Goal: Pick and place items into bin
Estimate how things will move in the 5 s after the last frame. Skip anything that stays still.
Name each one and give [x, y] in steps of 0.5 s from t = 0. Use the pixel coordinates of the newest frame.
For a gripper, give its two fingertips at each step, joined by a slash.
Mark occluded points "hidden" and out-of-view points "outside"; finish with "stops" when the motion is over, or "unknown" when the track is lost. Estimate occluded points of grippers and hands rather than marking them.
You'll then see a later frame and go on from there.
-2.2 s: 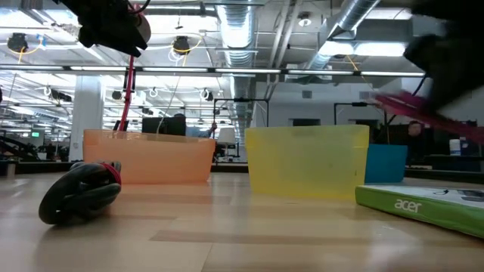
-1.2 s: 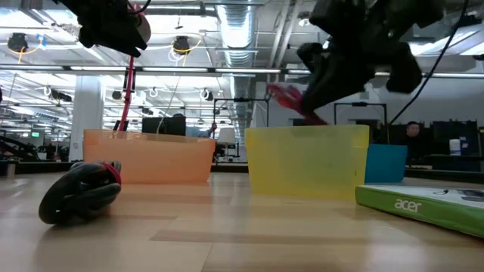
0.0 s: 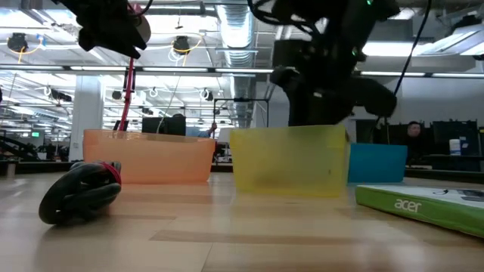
black coiled cable: [80, 193] [80, 193] [80, 193] [80, 193] [80, 193] [99, 192] [152, 181] [218, 164] [284, 147] [302, 150] [291, 164]
robot's left gripper: [141, 58]/[147, 50] [148, 50]/[142, 36] [161, 91]/[138, 78] [133, 127]/[81, 118] [125, 143]/[73, 144] [129, 158]/[78, 162] [131, 196]/[91, 205] [259, 77]/[257, 81] [295, 115]/[296, 115] [295, 146]/[299, 147] [289, 144]/[296, 146]
robot's right gripper: [301, 148]/[291, 142] [295, 71]/[286, 70] outside outside outside outside outside outside outside outside outside

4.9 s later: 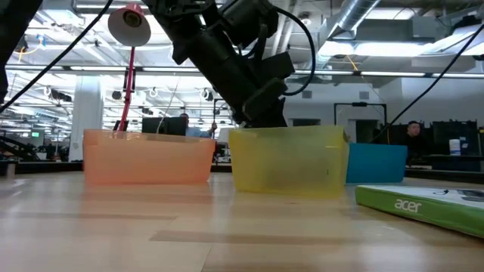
black coiled cable: [292, 163] [287, 168] [287, 168] [287, 168] [287, 168] [287, 168] [277, 167] [268, 166] stops
yellow plastic bin: [289, 161] [289, 161] [289, 161] [289, 161] [289, 161] [289, 161] [279, 160] [272, 160] stops
green and white Acer box: [437, 207] [437, 207] [437, 207] [437, 207] [437, 207] [434, 208] [408, 207] [392, 206] stops
robot's left gripper: [287, 148]/[294, 150] [296, 63]/[301, 56] outside [280, 31]/[279, 27] [275, 44]/[275, 43] [272, 47]/[272, 47] [270, 45]/[270, 45] [235, 2]/[235, 2] outside outside outside
robot's right gripper: outside outside outside/[448, 25] outside outside outside [394, 167]/[394, 167] [350, 116]/[350, 116] [442, 184]/[442, 184] outside [480, 179]/[480, 179]

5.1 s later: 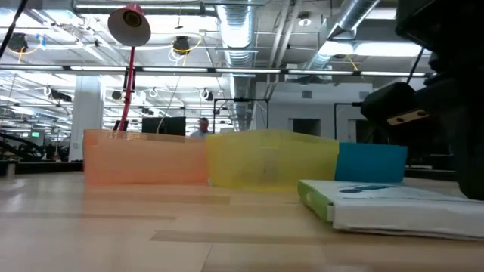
green and white Acer box: [392, 206] [399, 208] [406, 210] [408, 211] [373, 205] [358, 200] [360, 199] [342, 203] [376, 204] stops
robot's left gripper: outside outside outside outside outside [300, 27]/[300, 27] [367, 178]/[367, 178] [311, 218]/[311, 218] [262, 162]/[262, 162] [251, 168]/[251, 168] [229, 177]/[226, 182]
robot's right gripper: [482, 195]/[482, 195] [350, 146]/[350, 146] [371, 177]/[371, 177] [401, 190]/[401, 190] [360, 179]/[360, 179] [337, 176]/[337, 176] [335, 174]/[336, 174] [378, 185]/[378, 185] [402, 159]/[402, 159] [414, 180]/[414, 180] [416, 172]/[416, 172]

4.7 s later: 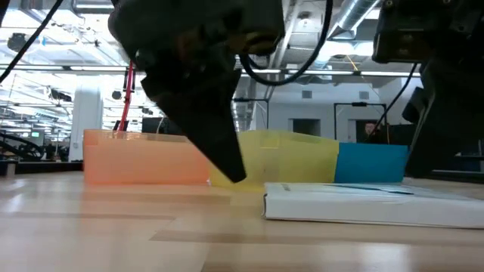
green and white Acer box: [373, 204] [373, 204] [361, 201] [348, 198] [360, 197] [366, 186] [385, 149] [390, 124] [372, 117] [360, 119] [350, 120]
robot's left gripper: [238, 182]/[238, 182] [236, 160]/[228, 171] [251, 163]/[245, 176] [242, 172]/[235, 187] [250, 164]/[243, 178] [249, 171]/[244, 184] [275, 116]/[274, 127] [331, 68]/[328, 78] [320, 54]/[318, 67] [329, 46]/[326, 59] [338, 35]/[333, 50]
robot's right gripper: [410, 173]/[410, 173] [426, 175]/[426, 175] [432, 187]/[432, 187] [437, 223]/[437, 223] [451, 234]/[451, 234] [446, 231]/[446, 231] [423, 224]/[423, 224] [394, 209]/[394, 209] [381, 199]/[381, 199] [373, 193]/[373, 193] [357, 145]/[357, 145]

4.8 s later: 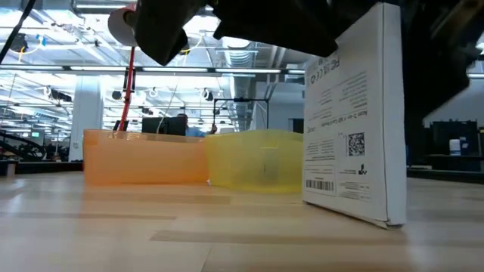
black coiled cable: [268, 166] [268, 166] [268, 166] [268, 166] [268, 166] [268, 166] [261, 164] [234, 175] [229, 179] [231, 180] [223, 179]
yellow plastic bin: [272, 160] [272, 160] [272, 160] [272, 160] [272, 160] [272, 160] [255, 155] [220, 158] [210, 159] stops
green and white Acer box: [353, 120] [347, 119] [369, 126] [417, 139] [444, 212] [446, 218] stops
orange plastic bin: [148, 158] [148, 158] [148, 158] [148, 158] [148, 158] [148, 158] [148, 158] [139, 157] stops
robot's left gripper: [336, 36]/[332, 50] [338, 34]/[332, 49] [327, 39]/[319, 55] [315, 33]/[306, 50] [317, 40]/[313, 54] [352, 117]/[358, 113] [372, 130]/[391, 105] [412, 90]/[449, 40] outside [467, 153]/outside [369, 188]/[426, 166]
robot's right gripper: [352, 159]/[352, 159] [342, 117]/[342, 117] [332, 86]/[332, 86] [328, 11]/[328, 11] [365, 30]/[365, 30] outside outside outside outside outside outside

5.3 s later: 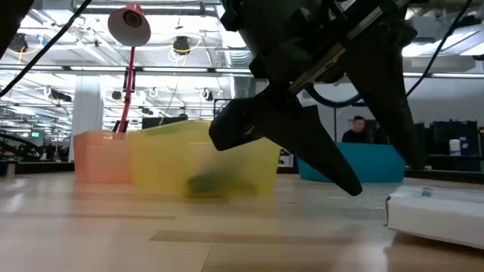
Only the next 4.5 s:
green and white Acer box: [449, 215] [439, 216] [451, 217] [451, 220] [453, 221] [449, 219] [445, 218] [441, 217] [437, 217] [434, 217]
robot's left gripper: [360, 193]/[416, 172] [393, 183]/[460, 152] [392, 186]/[462, 152] [398, 184]/[471, 148] [391, 187]/[461, 153] [394, 185]/[463, 151] [396, 183]/[464, 150] [396, 183]/[464, 150] [406, 145]/[474, 105] [361, 155]/[414, 128]

